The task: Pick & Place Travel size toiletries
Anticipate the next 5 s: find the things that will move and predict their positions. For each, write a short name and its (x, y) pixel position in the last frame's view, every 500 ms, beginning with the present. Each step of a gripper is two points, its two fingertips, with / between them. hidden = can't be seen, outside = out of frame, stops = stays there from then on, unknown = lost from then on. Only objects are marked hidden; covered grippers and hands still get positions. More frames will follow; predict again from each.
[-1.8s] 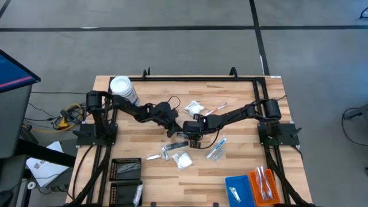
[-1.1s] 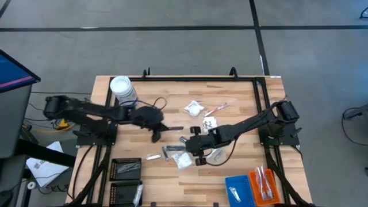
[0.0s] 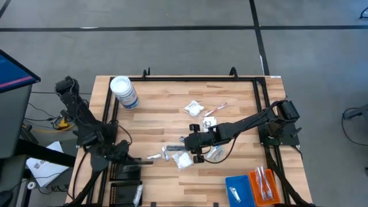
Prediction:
wrapped black comb: (142, 163) (135, 164) (127, 165) (124, 164) (122, 162) (122, 162) (122, 162) (123, 162) hidden hidden hidden
black plastic basket: (126, 169) (125, 167) (124, 165) (123, 163) (123, 162) (123, 162) (123, 162) (123, 162) (123, 162) (124, 162) (127, 162)
robot's left gripper: (137, 163)/(137, 163) (129, 166)/(129, 167) (123, 170)/(123, 170) (124, 168)/(124, 168) (121, 163)/(121, 163) (117, 160)/(117, 160) (118, 158)/(118, 161) (118, 159)/(119, 160) (126, 162)/(126, 162) (133, 166)/(133, 166) (143, 163)/(143, 163)

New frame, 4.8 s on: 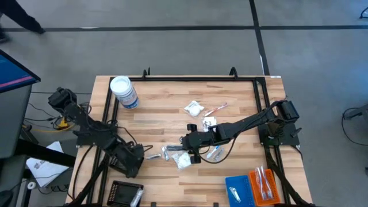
robot's left gripper: (139, 165)/(139, 165) (148, 156)/(148, 156) (159, 152)/(159, 152) (163, 154)/(163, 154) (160, 162)/(160, 162) (160, 162)/(160, 162) (158, 162)/(158, 162) (163, 155)/(163, 155) (158, 157)/(158, 158) (158, 157)/(158, 157) (167, 151)/(167, 151)
robot's right gripper: (182, 149)/(181, 144) (182, 149)/(181, 144) (183, 149)/(183, 144) (185, 151)/(184, 146) (200, 170)/(199, 166) (186, 173)/(184, 168) (173, 153)/(174, 149) (170, 149)/(171, 147) stops

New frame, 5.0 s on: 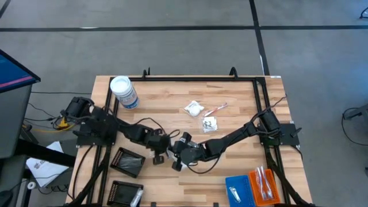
small silver toothpaste tube: (167, 154) (170, 152) (171, 149) (171, 148) (171, 149) (170, 149) (171, 149) hidden hidden (235, 189) (234, 190)
robot's left gripper: (167, 151)/(167, 151) (163, 160)/(163, 160) (171, 157)/(171, 157) (164, 156)/(164, 156) (164, 157)/(164, 157) (164, 157)/(164, 158) (164, 158)/(164, 158) (164, 158)/(164, 158) (164, 158)/(164, 158) (164, 158)/(164, 158) (167, 160)/(167, 160)
robot's right gripper: (169, 149)/(169, 149) (171, 149)/(171, 149) (175, 149)/(176, 149) (174, 151)/(175, 144) (172, 150)/(172, 142) (170, 154)/(171, 147) (173, 153)/(173, 149) (177, 147)/(177, 146) (186, 145)/(186, 145) (234, 180)/(234, 180) (239, 197)/(239, 197)

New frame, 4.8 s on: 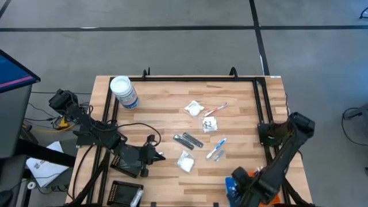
blue and white toothbrush: (216, 148) (216, 148) (216, 148) (216, 148) (216, 148) (216, 148) (216, 148) (216, 148) (215, 147) hidden (212, 141)
robot's right gripper: (240, 190)/(240, 190) (237, 188)/(239, 187) (233, 190)/(241, 185) (229, 177)/(233, 170) (231, 156)/(230, 152) (224, 148)/(223, 143) (222, 157)/(218, 148) (223, 156)/(219, 149) (221, 155)/(219, 148) (217, 149)/(217, 147) (224, 158)/(225, 156)

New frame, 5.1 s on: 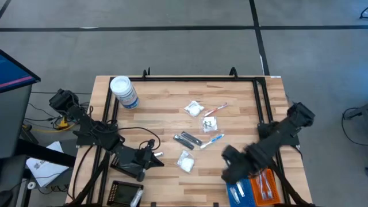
robot's left gripper: (164, 166)/(164, 166) (166, 167)/(166, 167) (168, 166)/(168, 166) (168, 166)/(168, 166) (168, 166)/(168, 166) (168, 165)/(168, 165) (170, 163)/(170, 163) (178, 123)/(178, 123) (177, 125)/(177, 125) stops
robot's right gripper: (233, 169)/(234, 167) (234, 196)/(236, 194) (238, 194)/(240, 193) (242, 194)/(243, 193) (239, 193)/(243, 191) (234, 191)/(239, 185) (209, 155)/(211, 150) (195, 107)/(199, 103) (195, 107)/(199, 103) (199, 103)/(202, 100) (209, 95)/(213, 92)

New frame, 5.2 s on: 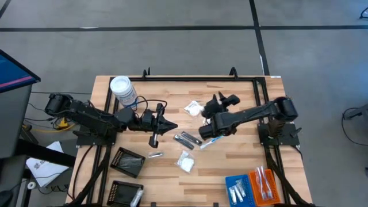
robot's left gripper: (178, 126)/(178, 126) (178, 126)/(178, 126) (178, 125)/(178, 125) (178, 125)/(178, 125) (178, 125)/(178, 125) (178, 125)/(178, 125) (187, 124)/(187, 124) (204, 138)/(204, 142) (208, 141)/(207, 147) stops
robot's right gripper: (214, 93)/(219, 91) (225, 95)/(230, 92) (217, 102)/(222, 99) (207, 109)/(211, 105) (200, 109)/(203, 105) (208, 106)/(211, 102) (217, 105)/(219, 101) (216, 109)/(218, 105) stops

